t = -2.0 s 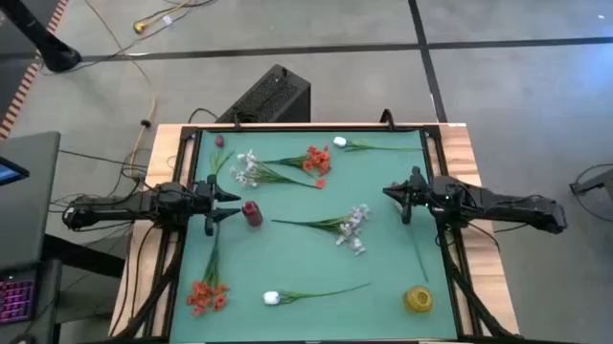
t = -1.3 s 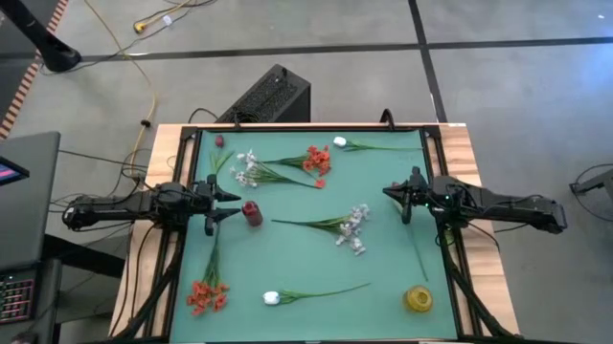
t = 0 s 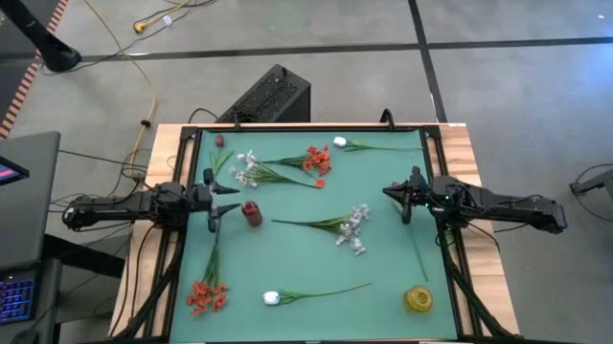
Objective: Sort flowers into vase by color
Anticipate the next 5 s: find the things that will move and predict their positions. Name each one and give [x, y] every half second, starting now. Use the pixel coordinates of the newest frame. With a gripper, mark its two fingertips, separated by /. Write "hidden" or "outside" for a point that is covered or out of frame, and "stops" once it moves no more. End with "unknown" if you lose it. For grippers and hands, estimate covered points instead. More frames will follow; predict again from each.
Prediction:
robot's left gripper: [240, 192]/[242, 203] [241, 191]/[242, 201] [242, 175]/[246, 184] [257, 170]/[262, 180] [261, 169]/[265, 180] [259, 162]/[264, 173] stops
robot's right gripper: [383, 191]/[383, 189] [383, 190]/[383, 189] [384, 180]/[385, 179] [382, 161]/[385, 158] [382, 156]/[388, 147] [377, 151]/[382, 142] [374, 149]/[380, 140] [369, 153]/[373, 144] [371, 148]/[371, 146] [366, 139]/[367, 139] [366, 151]/[371, 141]

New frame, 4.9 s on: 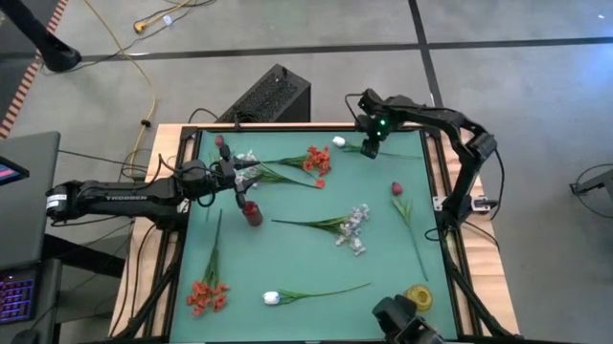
white tulip: [363, 148] [363, 148] [366, 143] [359, 161] [369, 184] [401, 229] [429, 265] [435, 273] [426, 277] [415, 282] [410, 286]
robot's right gripper: [365, 149]/[369, 140] [369, 156]/[372, 146] [371, 144]/[371, 144] [354, 141]/[354, 141] [371, 200]/[371, 200] [400, 245]/[400, 245] [430, 275]/[430, 275] [431, 278]/[430, 278] [427, 288]/[426, 285] [424, 286]/[421, 277] [429, 289]/[425, 278]

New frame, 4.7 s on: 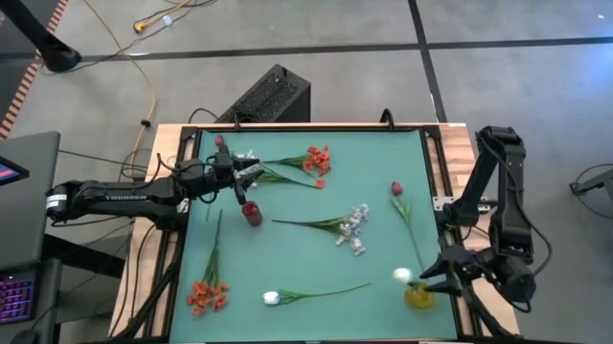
robot's left gripper: [260, 161]/[264, 170] [261, 163]/[265, 172] [261, 166]/[265, 175] [263, 174]/[266, 184] stops
robot's right gripper: [425, 290]/[420, 278] [424, 275]/[421, 266] [396, 233]/[397, 226] [363, 223]/[364, 215] [334, 229]/[335, 221] [316, 256]/[315, 247] [312, 285]/[310, 275] [317, 294]/[315, 284] stops

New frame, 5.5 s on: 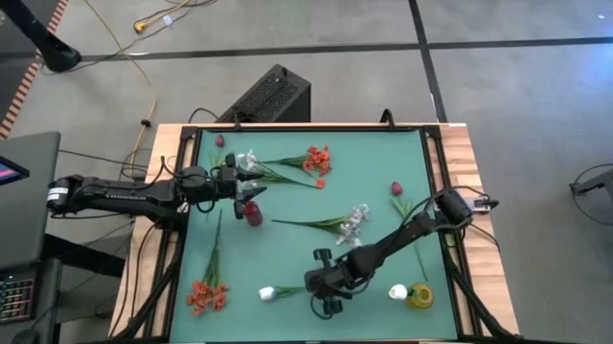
white tulip: [300, 290] [334, 236] [391, 237] [417, 252] [422, 247] [418, 240] [412, 237] [405, 233] [401, 234] [402, 236] [396, 233]
robot's left gripper: [265, 176]/[267, 187] [265, 176]/[267, 188] [265, 177]/[267, 188] [265, 174]/[267, 183] [278, 190]/[277, 202] [351, 217]/[350, 232] [406, 235]/[403, 250] [410, 234]/[409, 249] [409, 236]/[408, 249] [409, 244]/[409, 244] [408, 247]/[408, 247]
robot's right gripper: [312, 285]/[312, 284] [341, 237]/[341, 237] [404, 246]/[404, 245] [422, 272]/[422, 271] [424, 253]/[424, 252] [417, 248]/[417, 247] [416, 246]/[416, 245] [406, 238]/[406, 237] [403, 238]/[403, 237] [403, 240]/[403, 237] [402, 249]/[404, 236]

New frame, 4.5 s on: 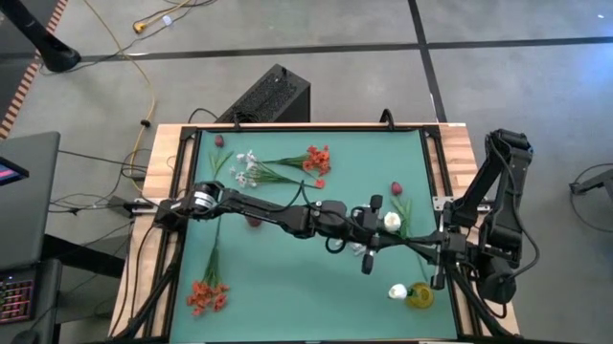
white tulip: [402, 236] [396, 233] [390, 230] [396, 226] [412, 235] [418, 245] [418, 250] [413, 257] [405, 264] [398, 268] [396, 268]
robot's left gripper: [409, 244]/[409, 244] [408, 247]/[408, 247] [394, 234]/[394, 234] [405, 239]/[405, 239] [418, 249]/[418, 249] [423, 264]/[423, 264] [421, 268]/[421, 268] [420, 268]/[420, 269] [408, 278]/[406, 282] [406, 274]/[404, 279] [404, 269]/[397, 283]
robot's right gripper: [403, 240]/[403, 237] [402, 249]/[404, 236] [421, 285]/[415, 262] [437, 297]/[427, 275] [436, 297]/[427, 274] [437, 298]/[428, 276] [437, 298]/[428, 276] [437, 298]/[428, 276] [438, 299]/[428, 277] [430, 293]/[422, 270] [416, 282]/[411, 259]

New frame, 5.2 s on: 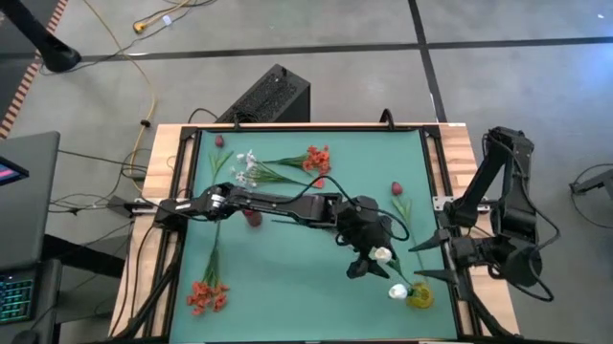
white tulip: [395, 268] [387, 268] [387, 269] [387, 269] [388, 269] [390, 267] [393, 266] [401, 271] [413, 281] [425, 292] [432, 300]
robot's left gripper: [396, 261]/[389, 278] [382, 259]/[376, 276] [381, 262]/[375, 279] [381, 260]/[376, 278] [384, 260]/[379, 278] [389, 256]/[384, 275] [390, 252]/[386, 270] [384, 246]/[380, 264] [376, 243]/[371, 262] [363, 240]/[360, 259] [358, 230]/[359, 246]
robot's right gripper: [414, 271]/[409, 249] [419, 267]/[413, 246] [405, 259]/[404, 241] [404, 281]/[400, 262] [395, 277]/[393, 259] [392, 275]/[391, 258] [393, 268]/[393, 267] [407, 272]/[407, 271] [425, 286]/[425, 284] [425, 296]/[424, 292] [440, 312]/[432, 297]

